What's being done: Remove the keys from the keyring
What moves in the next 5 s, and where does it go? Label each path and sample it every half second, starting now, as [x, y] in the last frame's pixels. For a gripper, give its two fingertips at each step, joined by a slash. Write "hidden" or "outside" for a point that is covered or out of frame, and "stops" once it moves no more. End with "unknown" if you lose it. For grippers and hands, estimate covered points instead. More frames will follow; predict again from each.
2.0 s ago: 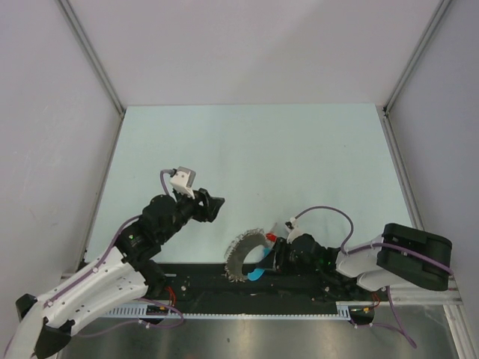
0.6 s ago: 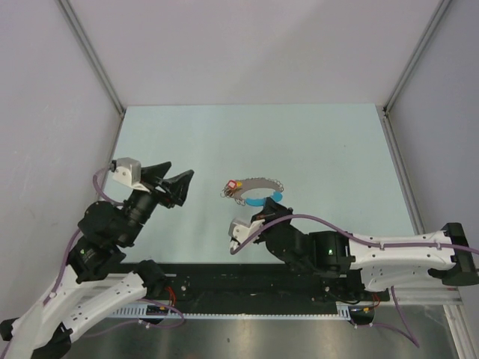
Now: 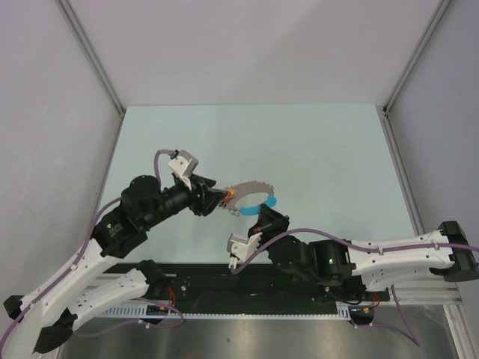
metal keyring holder with blue handle: [251, 198] [252, 202] [252, 201] [254, 199] [254, 200] [255, 190] [256, 179] [254, 180] [250, 184] stops
key with red tag: [227, 197] [228, 204] [229, 200] [231, 198] [232, 199] [233, 196] [234, 190] [234, 190] [234, 195] [237, 196] [240, 198]
key with yellow tag: [231, 192] hidden [232, 196] [235, 194] [234, 193] [239, 182] [245, 172] [246, 173] [244, 178] stops
robot's left gripper: [217, 182]/[227, 191] [223, 182]/[236, 192] [224, 194]/[233, 200] [221, 194]/[229, 200] [224, 192]/[229, 196] [229, 193]/[229, 193] [226, 199]/[229, 202] [218, 182]/[226, 194] [233, 180]/[239, 193] [240, 181]/[243, 188] [243, 180]/[248, 190]
robot's right gripper: [261, 205]/[261, 205] [263, 209]/[263, 209] [262, 208]/[262, 208] [265, 206]/[265, 206] [264, 207]/[264, 207] [266, 201]/[266, 201] [272, 189]/[272, 189] [271, 188]/[271, 188] [267, 194]/[267, 194] stops

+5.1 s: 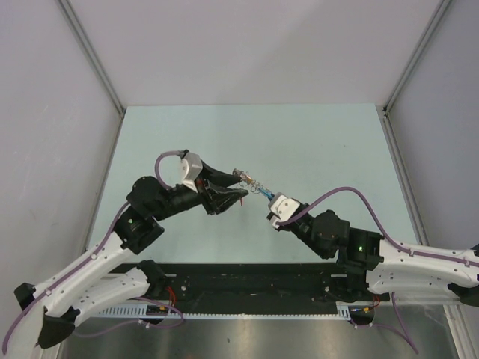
metal keyring holder with blue handle: [254, 185] [253, 185] [253, 185] [251, 188] [247, 188] [244, 196] [251, 210] [256, 218] [254, 218] [252, 222] [245, 225]
key with red tag: [241, 198] [239, 196] [239, 195] [245, 196] [247, 197] [243, 197] [244, 203] [246, 206] stops
key with yellow tag: [248, 179] [249, 181] [247, 181] [245, 183] [242, 183] [238, 189] hidden hidden hidden [255, 212] [259, 223]
robot's left gripper: [244, 180]/[248, 191] [232, 184]/[242, 201] [238, 187]/[245, 199] [247, 193]/[249, 197] [248, 195]/[248, 195] [242, 194]/[242, 194] [247, 203]/[247, 203] [247, 206]/[247, 206] stops
robot's right gripper: [270, 195]/[270, 195] [271, 196]/[271, 196] [271, 195]/[271, 195] [269, 197]/[269, 197] [264, 197]/[264, 197] [259, 205]/[259, 205] [253, 218]/[255, 213] [268, 228]/[274, 212] [263, 228]/[268, 213] [262, 206]/[266, 198] [252, 213]/[255, 207]

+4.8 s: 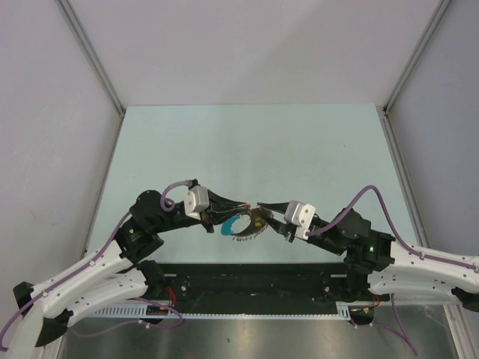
metal keyring holder with blue handle: [245, 224] [246, 225] [247, 224] [248, 222] [249, 221] [247, 217] [243, 216] [245, 217] [246, 218] [248, 229] [245, 239]
key with red tag: [245, 207] [245, 207] [245, 207] [245, 207] [245, 206] [244, 201] [241, 196] [241, 195] [241, 195] [245, 209] [245, 223]
key with yellow tag: [258, 222] [260, 224] [255, 224] [255, 226] [256, 228] hidden [251, 217] [251, 214] [251, 212] [256, 222] [258, 237]
robot's left gripper: [248, 207]/[248, 207] [248, 207]/[248, 207] [248, 208]/[248, 208] [248, 208]/[248, 208] [248, 207]/[248, 207] [246, 201]/[246, 201] [244, 196]/[244, 196] [243, 192]/[243, 192] [245, 192]/[245, 192] [251, 216]/[251, 216] [247, 219]/[247, 219]
robot's right gripper: [254, 210]/[257, 204] [253, 215]/[255, 208] [250, 215]/[252, 210] [249, 216]/[251, 210] [248, 213]/[248, 212] [245, 205]/[245, 204] [246, 199]/[247, 199] [248, 193]/[248, 192] [250, 190]/[250, 189] [261, 177]/[261, 177] [275, 191]/[282, 179]

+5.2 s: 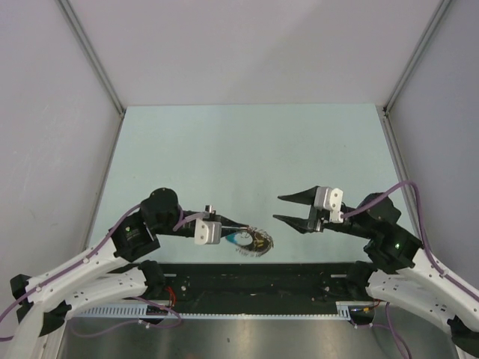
metal keyring holder with blue handle: [251, 241] [258, 241] [245, 249] [249, 251] [248, 247] [247, 243] [246, 238] [246, 239] [246, 240] [247, 238] [249, 231]
key with red tag: [244, 228] [245, 235] [245, 236] [244, 229] [242, 224] [241, 220] [239, 216] [239, 221] [239, 225] [242, 222] [244, 214]
key with yellow tag: [259, 242] [258, 250] [255, 253] [253, 248] [253, 242] [252, 237] [252, 231] [252, 236] [251, 239] [253, 240] [257, 231]
robot's left gripper: [249, 229]/[249, 229] [249, 236]/[249, 236] [249, 237]/[249, 237] [248, 230]/[248, 230] [242, 217]/[242, 217] [241, 216]/[241, 216] [240, 215]/[240, 215] [241, 221]/[241, 221] [242, 225]/[242, 225] [242, 225]/[242, 225] [247, 213]/[247, 213]
robot's right gripper: [272, 214]/[276, 198] [261, 238]/[259, 225] [252, 242]/[251, 236] [252, 229]/[252, 229] [252, 215]/[252, 215] [249, 211]/[249, 211] [251, 211]/[251, 211] [250, 221]/[250, 221] [247, 226]/[247, 226] [245, 226]/[245, 217] [256, 221]/[260, 206]

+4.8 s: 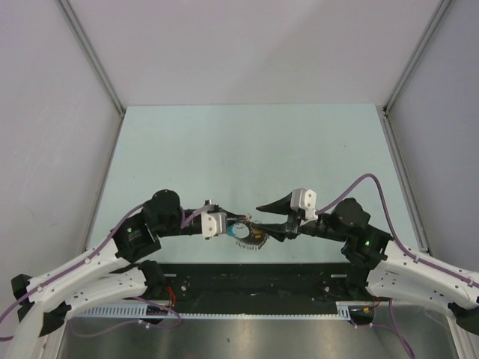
metal keyring holder with blue handle: [249, 234] [249, 225] [245, 219] [243, 217] [246, 215] [251, 218] [257, 212] [258, 216] [255, 223] [255, 227] [251, 227]
key with red tag: [243, 218] [245, 206] [246, 200] [246, 199] [245, 198] [244, 201] [251, 206] [252, 211] [252, 213] stops
key with yellow tag: [257, 236] [258, 219] [257, 210] hidden hidden hidden [261, 202] [262, 205] [263, 211] hidden hidden
robot's left gripper: [246, 218]/[246, 218] [248, 204]/[248, 204] [248, 201]/[248, 201] [248, 199]/[248, 199] [248, 198]/[248, 198] [245, 199]/[245, 199] [254, 204]/[254, 204] [258, 209]/[258, 209] [255, 210]/[255, 210] stops
robot's right gripper: [253, 224]/[256, 209] [251, 219]/[255, 208] [246, 213]/[250, 206] [247, 203]/[251, 199] [250, 198]/[250, 198] [257, 203]/[257, 203] [262, 198]/[262, 198] [261, 199]/[261, 199] [267, 204]/[267, 203] [260, 207]/[263, 202] [254, 210]/[257, 205]

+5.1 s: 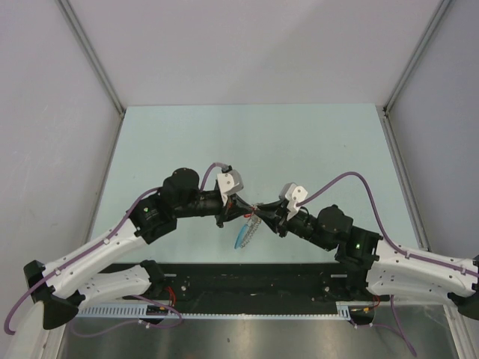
metal keyring holder with blue handle: [249, 227] [251, 225] [257, 216] [259, 215] [257, 220] [257, 226] [257, 216] [278, 197] [287, 185] stops
key with red tag: [249, 213] [249, 212] [246, 208] [250, 203] [254, 208] [254, 211] [251, 207] [223, 200] [211, 200] stops
key with yellow tag: hidden hidden hidden [262, 204] [264, 208] [268, 214] [270, 211] hidden [317, 179] [317, 179] hidden
robot's left gripper: [252, 210]/[252, 210] [252, 209]/[252, 209] [250, 204]/[250, 204] [252, 198]/[252, 198] [258, 203]/[258, 203] [261, 207]/[261, 207] [253, 201]/[253, 201] [211, 182]/[211, 182] [195, 184]/[217, 184] [197, 158]/[217, 169] [198, 159]/[218, 171]
robot's right gripper: [255, 210]/[257, 207] [254, 210]/[257, 206] [257, 201]/[257, 201] [260, 193]/[260, 193] [257, 195]/[257, 195] [257, 196]/[257, 196] [268, 195]/[268, 195] [294, 174]/[294, 174] [301, 165]/[326, 166] [311, 169]/[335, 171] [310, 176]/[334, 178]

